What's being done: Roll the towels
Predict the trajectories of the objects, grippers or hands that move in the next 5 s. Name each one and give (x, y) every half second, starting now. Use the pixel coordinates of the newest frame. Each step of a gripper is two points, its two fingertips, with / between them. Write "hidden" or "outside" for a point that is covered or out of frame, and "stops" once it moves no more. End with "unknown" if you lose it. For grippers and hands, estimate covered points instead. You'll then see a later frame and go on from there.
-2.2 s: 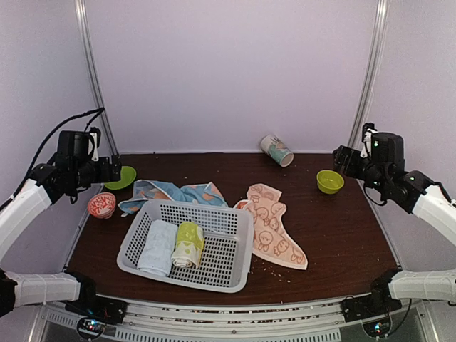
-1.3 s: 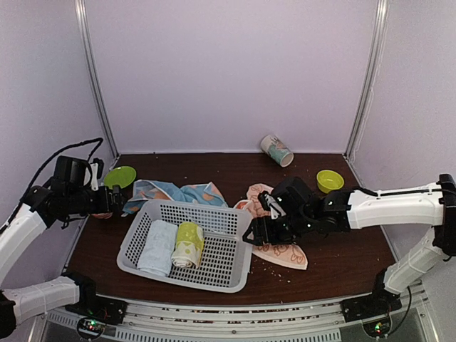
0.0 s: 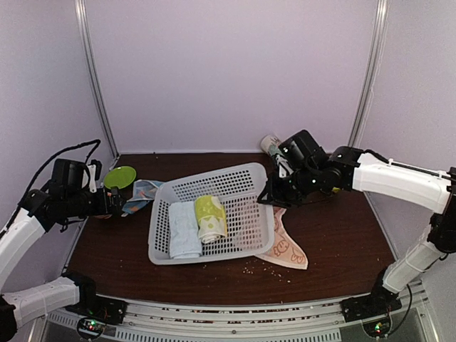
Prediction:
white plastic basket: (212, 215) (227, 179) (230, 161) (223, 153) (221, 156) (219, 159) stops
rolled pale blue towel: (185, 230) (202, 190) (208, 167) (202, 157) (201, 157) stops
rolled green and white towel: (211, 219) (228, 183) (231, 164) (225, 155) (222, 157) stops
orange rabbit-print towel: (267, 229) (267, 229) (267, 229) (267, 229) (267, 229) (267, 229) (267, 229) (267, 229) (267, 230) (286, 216) (323, 201)
robot's left gripper: (101, 203)/(126, 199) (101, 204)/(126, 200) (104, 205)/(130, 202) (108, 205)/(134, 202) (112, 205)/(137, 202) (113, 205)/(138, 203) (117, 199)/(140, 196) (149, 208)/(173, 210) (159, 217)/(185, 221) (151, 214)/(177, 217) (145, 210)/(172, 213)
robot's right gripper: (259, 200)/(262, 201) (272, 156)/(275, 158) (273, 150)/(275, 152) (263, 145)/(265, 147) (257, 151)/(259, 153) (257, 143)/(270, 155) (282, 145)/(303, 155) (308, 249)/(323, 249) (301, 262)/(313, 263) (304, 230)/(304, 231) (350, 135)/(350, 135)

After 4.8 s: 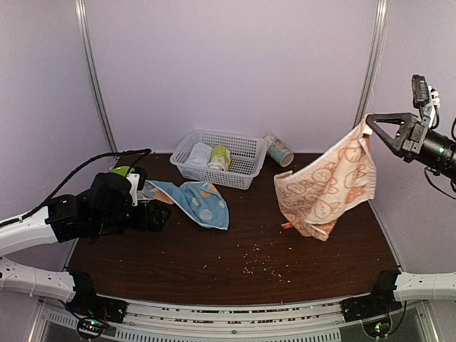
orange rabbit-print towel: (328, 185) (309, 238) (250, 200) (267, 273) (265, 283) (265, 283) (265, 282) (266, 278) (268, 275) (269, 267) (254, 233)
robot's left gripper: (144, 209)/(171, 212) (142, 209)/(169, 213) (136, 197)/(164, 202) (168, 226)/(192, 238) (194, 267)/(210, 289) (220, 301)/(224, 321) (224, 323)/outside (231, 315)/(230, 338) (232, 318)/(232, 328) (221, 278)/(222, 279) (206, 220)/(207, 221)
robot's right gripper: (362, 119)/(362, 120) (295, 165)/(295, 165) (322, 111)/(322, 111) (318, 221)/(318, 221) (317, 213)/(318, 213) (313, 219)/(314, 219) (305, 225)/(306, 225) (313, 225)/(313, 225) (313, 224)/(313, 224) (317, 221)/(317, 221) (323, 205)/(323, 205)

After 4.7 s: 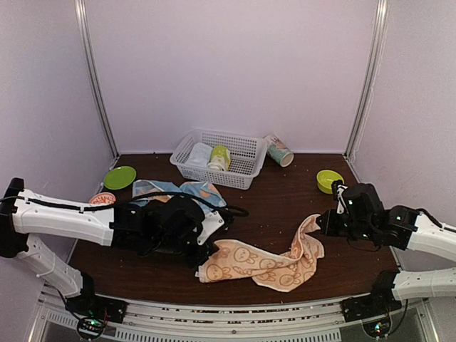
orange rabbit-print towel: (269, 261) (239, 206) (243, 211) (247, 216) (251, 221) (257, 255) (250, 244) (244, 235) stops
robot's left gripper: (216, 248)/(217, 249) (173, 177)/(174, 178) (145, 185)/(146, 185) (192, 216)/(192, 216) (178, 209)/(179, 210) (189, 221)/(189, 222) (194, 211)/(195, 211) (189, 204)/(190, 204) (192, 207)/(202, 212) (182, 204)/(196, 209) (174, 203)/(187, 204)
robot's right gripper: (318, 220)/(318, 220) (340, 179)/(340, 179) (364, 182)/(364, 182) (332, 205)/(332, 205) (342, 195)/(342, 195) (343, 197)/(344, 197) (327, 208)/(327, 208) (315, 200)/(315, 200) (309, 201)/(309, 201) (308, 203)/(308, 203) (306, 204)/(307, 204)

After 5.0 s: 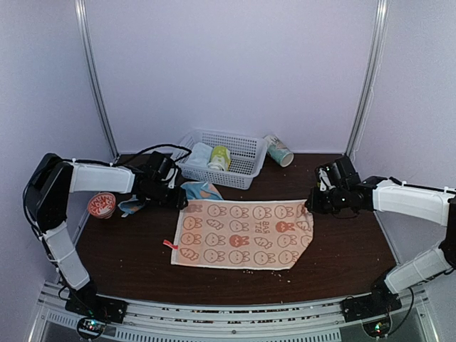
orange rabbit-print towel: (243, 234) (243, 234) (243, 234) (243, 229) (248, 222) (246, 239) (240, 234) (237, 228) (234, 225) (233, 228) (234, 235)
robot's left gripper: (175, 204)/(188, 204) (179, 201)/(191, 201) (184, 203)/(191, 203) (185, 202)/(185, 202) (182, 194)/(183, 194) (152, 202)/(152, 202) (164, 201)/(165, 201) (163, 198)/(163, 198) (155, 193)/(155, 193) (159, 199)/(159, 199) (154, 217)/(155, 217)
robot's right gripper: (306, 204)/(306, 204) (305, 206)/(305, 206) (304, 207)/(304, 207) (305, 204)/(305, 204) (331, 190)/(332, 191) (352, 196)/(353, 196) (324, 209)/(325, 209) (310, 198)/(310, 198) (298, 186)/(298, 186) (302, 197)/(302, 197) (304, 212)/(304, 212)

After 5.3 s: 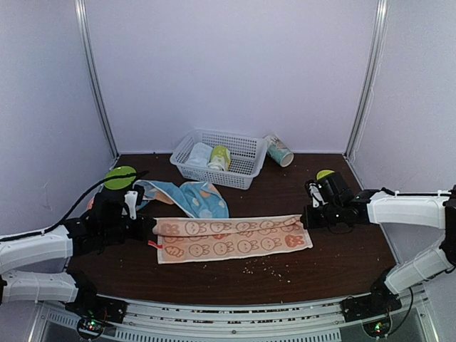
robot's left gripper: (155, 222)/(155, 222) (155, 227)/(155, 227) (149, 237)/(162, 239) (144, 240)/(160, 238) (152, 241)/(163, 238) (155, 247)/(164, 245) (158, 248)/(160, 248) (158, 239)/(159, 239) (161, 235)/(162, 234) (161, 239)/(164, 238) (152, 250)/(162, 248)
robot's right gripper: (302, 219)/(302, 219) (305, 217)/(306, 217) (297, 235)/(315, 234) (303, 221)/(318, 223) (302, 216)/(315, 220) (300, 221)/(311, 225) stops

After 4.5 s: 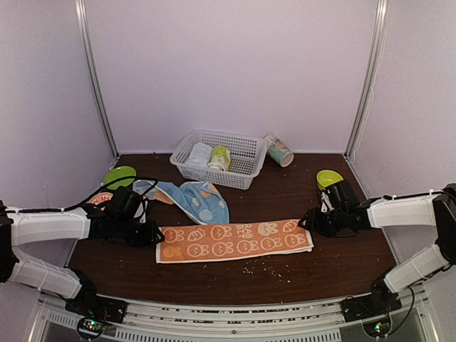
robot's left gripper: (159, 239)/(164, 238) (151, 253)/(161, 250) (156, 255)/(161, 254) (159, 244)/(161, 244) (159, 244)/(160, 244) (160, 230)/(160, 229) (158, 226)/(158, 226) (155, 224)/(155, 224) (158, 233)/(158, 233) (156, 241)/(160, 241) (146, 242)/(161, 240)
robot's right gripper: (299, 223)/(311, 228) (299, 223)/(311, 228) (299, 223)/(311, 228) (299, 223)/(311, 228) (300, 223)/(312, 228) (302, 224)/(310, 228) (304, 227)/(304, 227) (304, 217)/(304, 217) (304, 225)/(305, 225) (301, 225)/(310, 229) (301, 234)/(314, 238)

